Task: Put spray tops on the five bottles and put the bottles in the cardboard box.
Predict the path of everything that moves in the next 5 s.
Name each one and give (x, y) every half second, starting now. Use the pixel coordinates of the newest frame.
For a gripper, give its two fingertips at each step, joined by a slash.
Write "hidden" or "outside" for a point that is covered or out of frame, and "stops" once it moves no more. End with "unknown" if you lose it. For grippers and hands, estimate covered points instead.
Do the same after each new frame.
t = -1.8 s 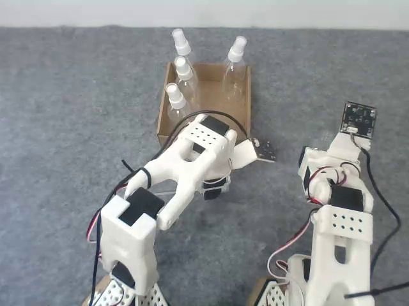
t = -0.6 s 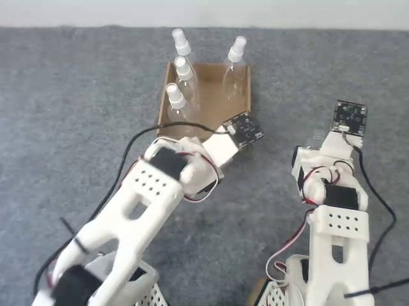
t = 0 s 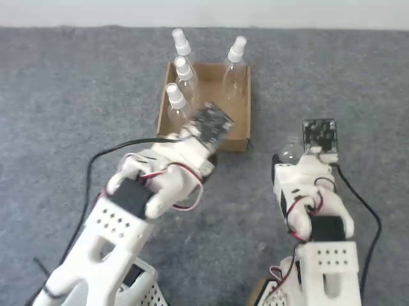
white spray top: hidden (169, 124) (155, 122) (142, 124) (128, 128) (151, 133) (158, 128) (163, 129) (166, 131) (167, 132) (170, 134)
clear plastic bottle: (292, 156) (272, 161) (255, 167) (242, 171) (229, 177) (212, 179) (206, 183) (205, 184) (205, 181) (206, 178) (206, 175)
left gripper: (199, 147)/(214, 154) (166, 128)/(187, 131) (146, 122)/(169, 122) (133, 122)/(158, 123) (120, 127)/(148, 124) (142, 132)/(171, 131) (149, 126)/(177, 126) (155, 127)/(181, 127) (157, 128)/(183, 129) (158, 129)/(184, 131) (161, 131)/(187, 133)
right gripper: (275, 154)/(308, 153) (255, 161)/(287, 156) (238, 170)/(269, 159) (225, 173)/(253, 158) (212, 181)/(238, 163) (195, 182)/(219, 161) (189, 187)/(212, 165) (188, 187)/(211, 166) (186, 185)/(209, 162) (183, 182)/(206, 155) (181, 180)/(204, 150)

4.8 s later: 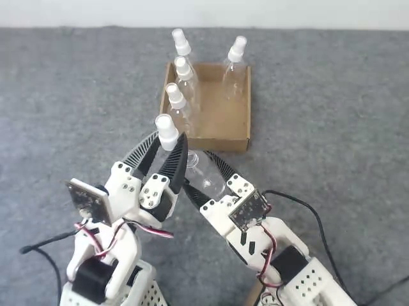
white spray top: (167, 133) (174, 136) (181, 146) (186, 153) (188, 153) (188, 155) (194, 150) (190, 154) (180, 164) (181, 164) (181, 159)
clear plastic bottle: (206, 175) (206, 175) (207, 175) (207, 176) (207, 176) (208, 178) (214, 174) (209, 177) (201, 186) (201, 186) (203, 182)
left gripper: (159, 130)/(185, 132) (165, 132)/(190, 135) (164, 131)/(191, 136) (169, 133)/(192, 138) (181, 137)/(194, 142) (192, 142)/(198, 146) (158, 130)/(166, 132) (140, 125)/(146, 125) (156, 127)/(161, 128) (171, 129)/(176, 132) (139, 126)/(144, 127)
right gripper: (181, 180)/(204, 150) (181, 181)/(204, 150) (181, 181)/(205, 150) (182, 181)/(205, 150) (182, 181)/(206, 151) (183, 182)/(206, 153) (189, 170)/(217, 151) (185, 173)/(211, 153) (174, 184)/(197, 160) (174, 184)/(197, 160) (178, 179)/(202, 157)

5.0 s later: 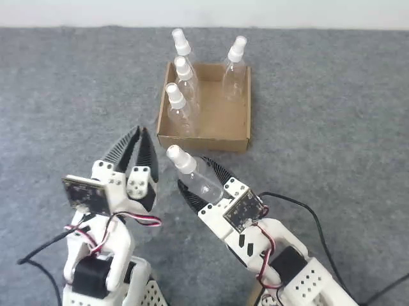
white spray top: (181, 159) (182, 159) (189, 161) (195, 164) (201, 166) (209, 161) (202, 170) (187, 187) (196, 186) (204, 185) (207, 164)
clear plastic bottle: (203, 182) (204, 182) (204, 180) (204, 179) (204, 178) (212, 175) (209, 183) (197, 195) (196, 186) (194, 177) (197, 157)
left gripper: (139, 126)/(144, 127) (135, 122)/(142, 122) (149, 126)/(156, 127) (163, 130)/(170, 131) (177, 133)/(183, 135) (140, 132)/(146, 134) (126, 132)/(132, 133) (137, 135)/(142, 135) (133, 138)/(139, 138) (130, 141)/(136, 141) (124, 142)/(130, 141)
right gripper: (178, 179)/(202, 157) (178, 178)/(203, 156) (180, 179)/(205, 156) (182, 180)/(207, 157) (185, 181)/(210, 157) (192, 174)/(219, 153) (188, 182)/(213, 161) (176, 199)/(197, 174) (178, 193)/(200, 167) (180, 187)/(203, 161) (182, 166)/(208, 143)

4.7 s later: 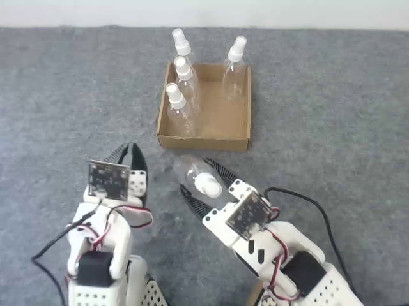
white spray top: (208, 185) (207, 150) (206, 115) (210, 92) (219, 88) (222, 89) (222, 89) (224, 89) (227, 89) hidden hidden
clear plastic bottle: (194, 173) (199, 146) (204, 118) (212, 103) (222, 107) (224, 109) (225, 109) (226, 109) (230, 109) (232, 110) hidden
left gripper: (128, 143)/(134, 142) (122, 141)/(127, 141) (115, 140)/(120, 140) (111, 139)/(116, 139) stops
right gripper: (180, 184)/(204, 158) (183, 155)/(210, 132) (186, 125)/(215, 107) (192, 106)/(222, 92) (204, 102)/(234, 94) (208, 105)/(237, 97) (208, 106)/(238, 97) (209, 106)/(239, 98) (214, 107)/(243, 101) (216, 112)/(246, 104) (215, 116)/(246, 107)

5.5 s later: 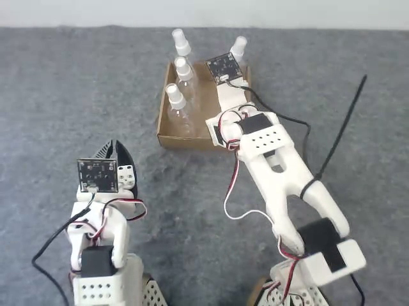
left gripper: (112, 140)/(117, 140) (112, 140)/(117, 140) (107, 139)/(112, 139) (102, 139)/(107, 139) (102, 139)/(107, 139) (102, 139)/(107, 139) (102, 139)/(107, 139) (102, 139)/(107, 139) (102, 139)/(107, 139) (119, 142)/(125, 142) (148, 148)/(153, 148)
right gripper: (215, 119)/(247, 108) (220, 124)/(247, 113) (223, 122)/(242, 116) (228, 120)/(239, 118) (236, 119)/(245, 117) (245, 121)/(253, 119) (255, 127)/(263, 126) (266, 140)/(274, 139) (263, 164)/(272, 162) (259, 179)/(267, 178) (258, 185)/(266, 185)

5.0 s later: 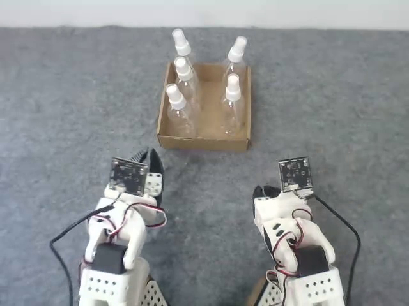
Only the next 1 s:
left gripper: (148, 148)/(153, 148) (150, 171)/(155, 171) (149, 193)/(154, 194)
right gripper: (258, 185)/(266, 185) (261, 212)/(269, 211) (261, 212)/(269, 211)

